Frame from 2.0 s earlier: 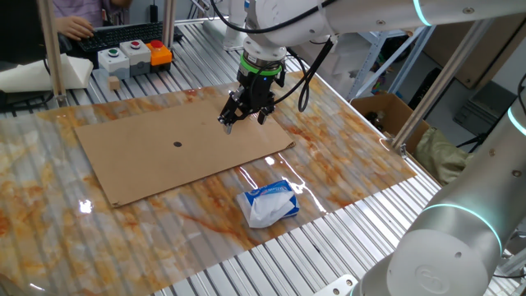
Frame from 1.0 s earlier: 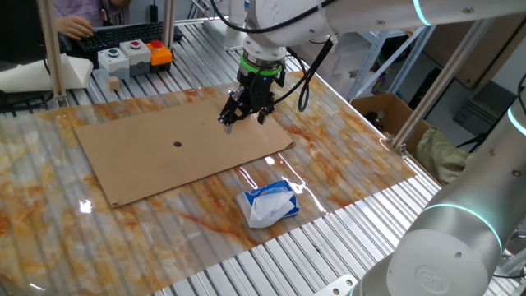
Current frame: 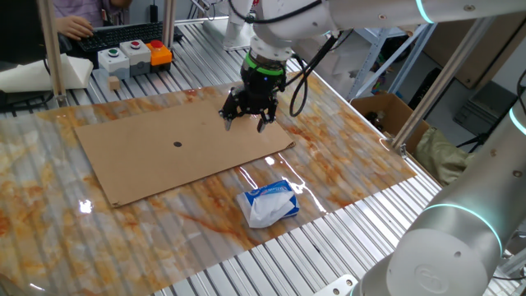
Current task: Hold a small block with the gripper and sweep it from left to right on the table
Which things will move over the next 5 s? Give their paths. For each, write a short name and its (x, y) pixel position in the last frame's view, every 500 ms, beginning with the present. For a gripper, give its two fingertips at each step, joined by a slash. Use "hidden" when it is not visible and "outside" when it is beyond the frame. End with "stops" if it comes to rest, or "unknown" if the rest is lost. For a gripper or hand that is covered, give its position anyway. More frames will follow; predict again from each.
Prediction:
gripper: (228, 129)/(257, 131) (231, 127)/(254, 135) (239, 131)/(246, 133) (245, 128)/(245, 128) (246, 119)/(246, 119) (247, 110)/(247, 110) (245, 102)/(245, 102) (244, 95)/(244, 95) (246, 87)/(246, 87) (249, 94)/(249, 94) (248, 96)/(248, 96)

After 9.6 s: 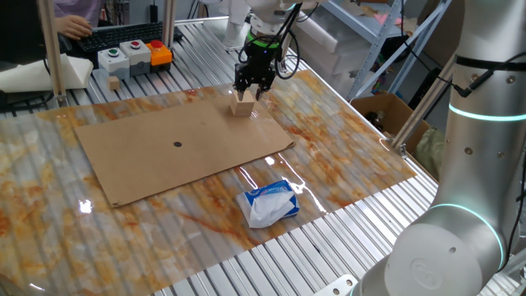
gripper: (245, 100)/(252, 100) (237, 100)/(255, 100) (236, 101)/(254, 100) (236, 101)/(254, 101) (236, 101)/(255, 101) (236, 100)/(254, 101) (236, 100)/(253, 100) (236, 101)/(254, 101) (236, 100)/(254, 101) stops

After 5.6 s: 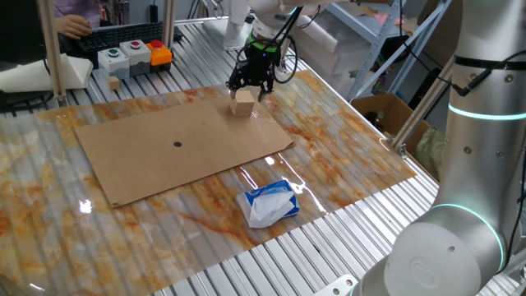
gripper: (233, 98)/(258, 101) (232, 97)/(262, 101) (229, 95)/(260, 99) (227, 91)/(257, 95) (226, 85)/(256, 89) (226, 83)/(255, 87) (225, 86)/(254, 90) (223, 89)/(251, 94) (222, 93)/(250, 98) (222, 95)/(249, 100) (226, 98)/(244, 101)

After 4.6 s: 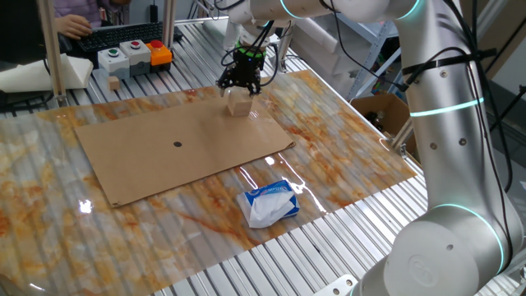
wooden block: (240, 104) (238, 104) (235, 105) (233, 106) (226, 107) (218, 108) (208, 110) stops
gripper: (222, 95)/(249, 100) (226, 98)/(244, 101) (225, 99)/(243, 102) (221, 101)/(239, 104) (215, 101)/(233, 104) (206, 105)/(225, 109) (198, 104)/(217, 109) stops

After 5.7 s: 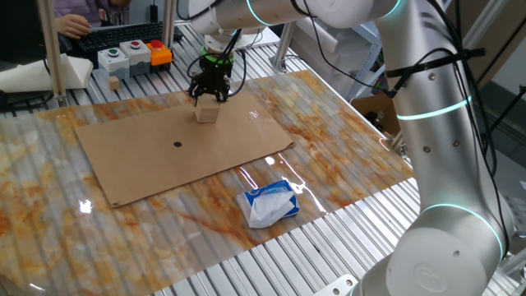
wooden block: (207, 109) (207, 110) (207, 110) (205, 111) (204, 111) (201, 113) (195, 116) (187, 121) (183, 124) (178, 127) (173, 129)
gripper: (196, 106)/(214, 109) (196, 107)/(214, 109) (196, 106)/(214, 109) (196, 107)/(214, 109) (194, 108)/(212, 110) (191, 109)/(209, 112) (185, 112)/(204, 115) (178, 116)/(197, 120) (170, 118)/(190, 122) (166, 123)/(186, 127) (165, 124)/(185, 128)

